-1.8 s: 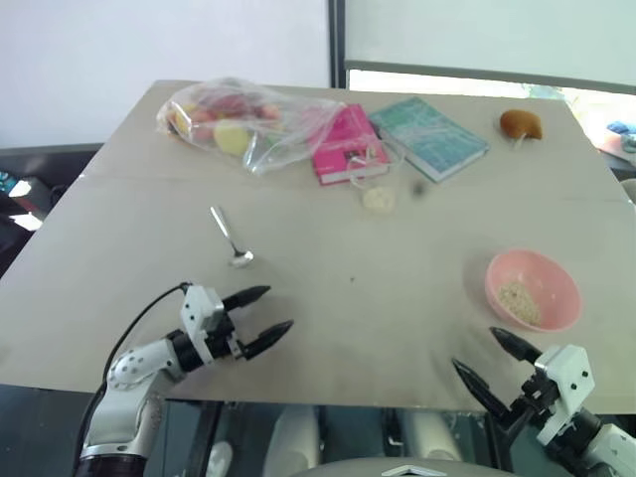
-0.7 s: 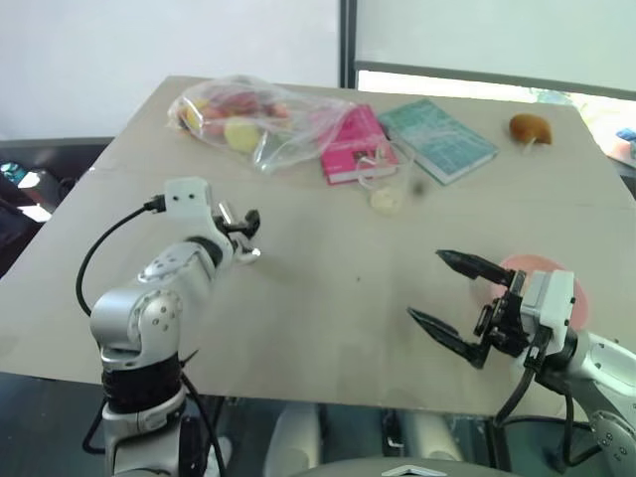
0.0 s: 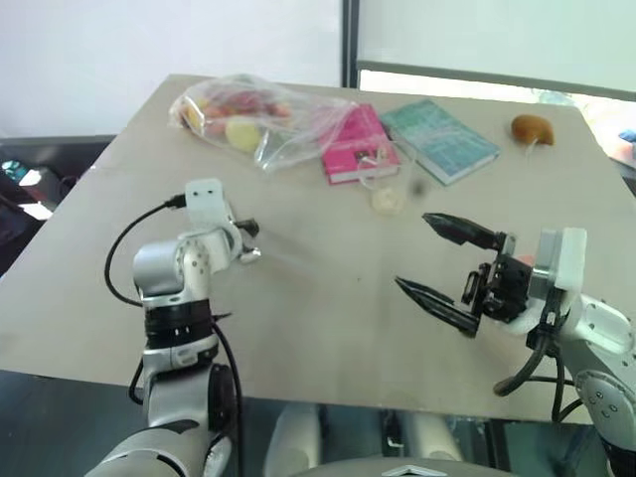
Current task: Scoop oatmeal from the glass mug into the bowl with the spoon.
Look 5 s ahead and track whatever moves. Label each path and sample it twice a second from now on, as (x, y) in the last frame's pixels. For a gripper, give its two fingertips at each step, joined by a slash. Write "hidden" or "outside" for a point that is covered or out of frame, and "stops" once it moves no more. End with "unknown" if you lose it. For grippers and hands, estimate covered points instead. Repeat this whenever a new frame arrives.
metal spoon: (237, 238) (233, 240) (275, 219) (330, 192) (366, 179) (386, 190) (407, 201) (415, 199) (427, 190) (445, 147) (470, 126)
glass mug: (385, 178) (385, 178) (385, 178) (385, 178) (385, 178) (385, 178) (385, 178) (390, 178) (399, 176) (418, 172) (426, 168)
left gripper: (225, 229)/(252, 226) (225, 235)/(236, 235) (270, 214)/(277, 216) (327, 186)/(332, 190) (364, 170)/(370, 176) (348, 167)/(360, 176) (330, 163)/(348, 173) (357, 169)/(372, 179) (365, 160)/(375, 166) (386, 149)/(391, 153) (397, 142)/(401, 146)
right gripper: (395, 278)/(422, 215) (395, 265)/(425, 212) (380, 222)/(408, 186) (362, 172)/(387, 154) (361, 144)/(378, 138) (396, 154)/(402, 150) (428, 165)/(433, 161) (436, 164)/(441, 160) (448, 156)/(453, 152) (471, 106)/(476, 102) (492, 83)/(498, 78)

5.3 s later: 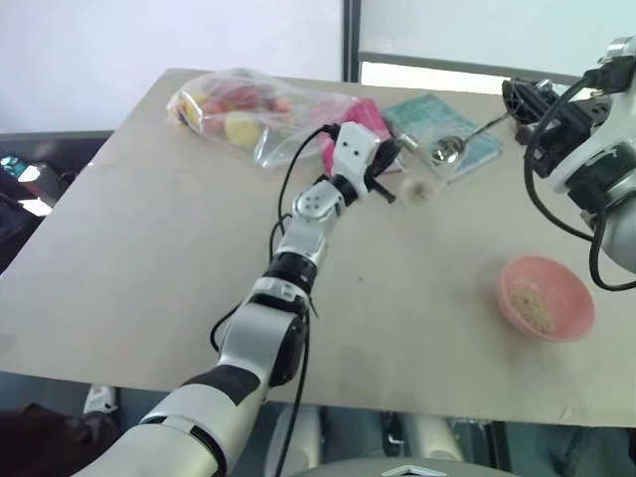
metal spoon: (487, 127) (473, 149) (469, 168) (491, 184) (535, 210) (540, 218) (545, 227) (562, 239) (574, 253) stops
glass mug: (425, 167) (431, 168) (440, 174) (458, 191) (495, 218) (497, 221) (499, 225) (505, 234) (508, 245) stops
left gripper: (397, 140)/(401, 144) (404, 138)/(408, 142) (421, 144)/(425, 149) (446, 153)/(449, 157) (484, 171)/(486, 175) (486, 175)/(488, 180) (488, 180)/(490, 184) (492, 189)/(494, 193) (494, 201)/(496, 205) stops
right gripper: (503, 84)/(509, 80) (476, 114)/(482, 109) (464, 144)/(469, 140) (507, 152)/(511, 147) (565, 181)/(569, 176) (578, 192)/(582, 187) (590, 203)/(594, 198) (613, 217)/(617, 212) (620, 229)/(624, 224) (621, 232)/(625, 227) (625, 236)/(629, 231)

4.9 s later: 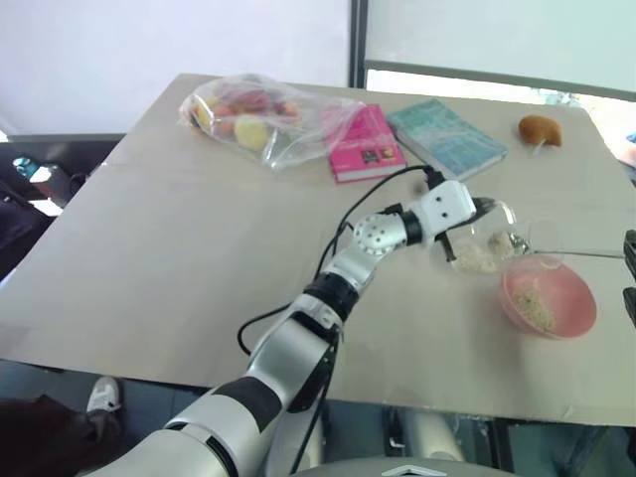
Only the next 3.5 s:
metal spoon: (572, 252) (594, 247) (626, 274) (621, 260) (567, 207) (439, 208) (340, 194) (341, 206)
glass mug: (508, 245) (506, 241) (496, 230) (473, 216) (451, 220) (411, 204) (333, 206) (330, 210)
left gripper: (494, 201)/(496, 205) (492, 196)/(494, 200) (487, 185)/(489, 189) (459, 174)/(461, 178) (443, 185)/(445, 189) (397, 179)/(401, 184) (302, 188)/(308, 192) (281, 218)/(303, 237)
right gripper: (625, 236)/(629, 231) outside outside (628, 231)/(631, 226) outside (465, 210)/(509, 194) (445, 318)/(486, 275) (467, 366)/(508, 327)

